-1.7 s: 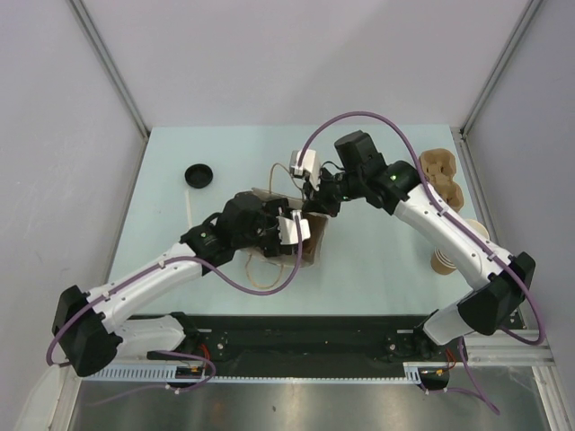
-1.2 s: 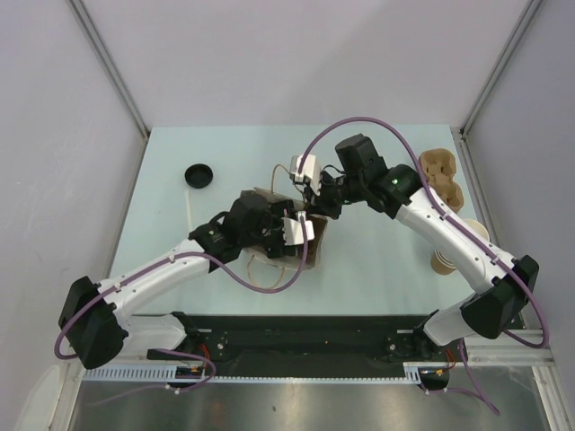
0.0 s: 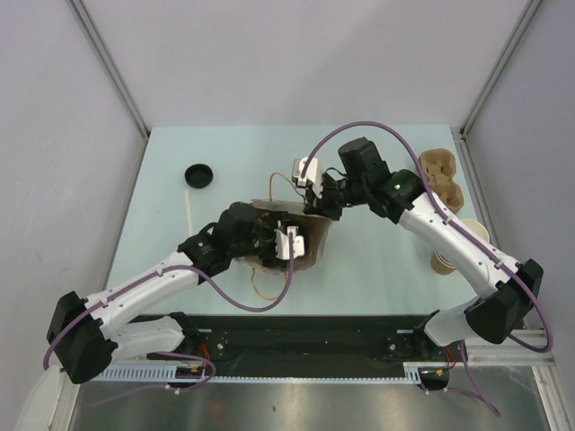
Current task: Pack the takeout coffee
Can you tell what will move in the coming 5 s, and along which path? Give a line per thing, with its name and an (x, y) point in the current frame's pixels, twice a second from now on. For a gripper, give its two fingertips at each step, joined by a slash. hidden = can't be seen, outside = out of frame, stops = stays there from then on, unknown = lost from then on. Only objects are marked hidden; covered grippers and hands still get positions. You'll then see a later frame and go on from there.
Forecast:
brown paper bag: (284, 234) (283, 234) (282, 233) (281, 231) (282, 232) (284, 226) (285, 218) (287, 209) stops
robot's left gripper: (291, 222)/(293, 251) (294, 223)/(296, 251) (294, 222)/(296, 250) (291, 220)/(293, 248) (291, 217)/(293, 245) (293, 219)/(294, 247) (297, 213)/(298, 240) (300, 207)/(301, 232) (301, 205)/(302, 229) (300, 204)/(302, 228) (294, 201)/(299, 229)
robot's right gripper: (304, 211)/(304, 211) (303, 214)/(303, 214) (303, 213)/(303, 213) (302, 215)/(302, 215) (303, 212)/(303, 212) (301, 212)/(301, 212) (304, 199)/(304, 199) (309, 186)/(309, 186) (310, 181)/(310, 181) stops

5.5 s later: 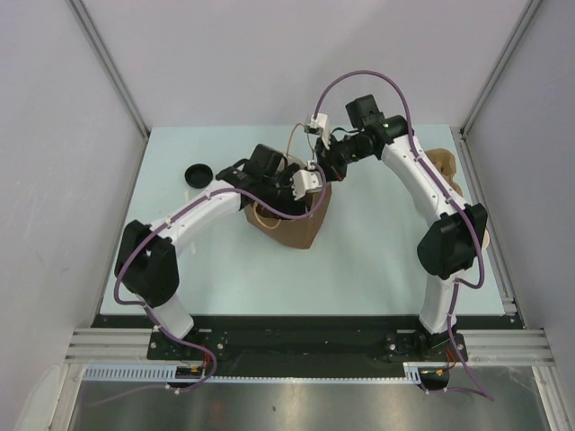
brown paper bag: (288, 203) (289, 200) (288, 199) (289, 197) (293, 192) stops
white wrapped straw: (190, 222) (190, 222) (190, 222) (190, 222) (190, 222) (190, 222) (190, 222) (190, 222) (192, 222) (193, 222) (198, 211)
robot's left gripper: (293, 196)/(300, 223) (295, 179)/(304, 208) (290, 152)/(302, 180) (248, 109)/(271, 124) (175, 165)/(197, 161) (173, 212)/(190, 208) (177, 218)/(188, 215) (183, 217)/(187, 217) (186, 213)/(194, 212) (191, 217)/(197, 216) (200, 222)/(200, 222)
robot's right gripper: (311, 182)/(311, 182) (311, 184)/(311, 184) (313, 185)/(313, 185) (316, 182)/(316, 182) (315, 184)/(320, 171) (313, 185)/(322, 167) (314, 172)/(327, 153) (316, 147)/(334, 126) (315, 151)/(335, 130) stops

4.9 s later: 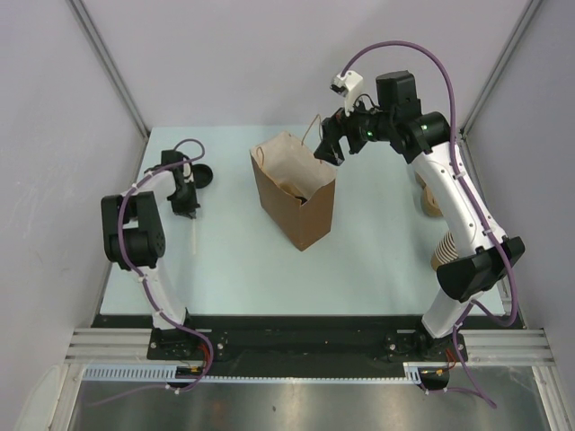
white wrapped straw: (194, 222) (211, 176) (250, 125) (261, 121) (285, 132) (291, 133) (297, 126) (293, 151) (284, 169) (286, 184) hidden
robot's left gripper: (195, 217)/(195, 217) (212, 171)/(212, 171) (251, 126)/(251, 126) (257, 126)/(257, 126) (284, 133)/(284, 133) (287, 137)/(287, 137) (280, 113)/(290, 156) (222, 83)/(247, 113) (219, 87)/(244, 114) stops
robot's right gripper: (315, 154)/(335, 133) (303, 136)/(323, 113) (272, 89)/(292, 61) (286, 143)/(302, 98) (289, 143)/(302, 112) (294, 141)/(299, 129) (309, 123)/(309, 123) (308, 140)/(308, 140) (292, 153)/(292, 153) (280, 169)/(296, 146) (283, 149)/(305, 122)

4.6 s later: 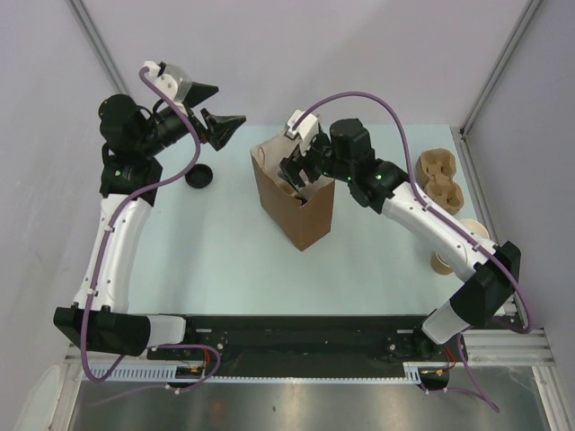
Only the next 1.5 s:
robot's left gripper: (219, 89)/(244, 115) (217, 90)/(242, 110) (190, 108)/(217, 113) (196, 203)/(221, 206)
robot's right gripper: (280, 172)/(297, 147) (287, 141)/(311, 114) (357, 105)/(388, 94) (383, 180)/(412, 178)

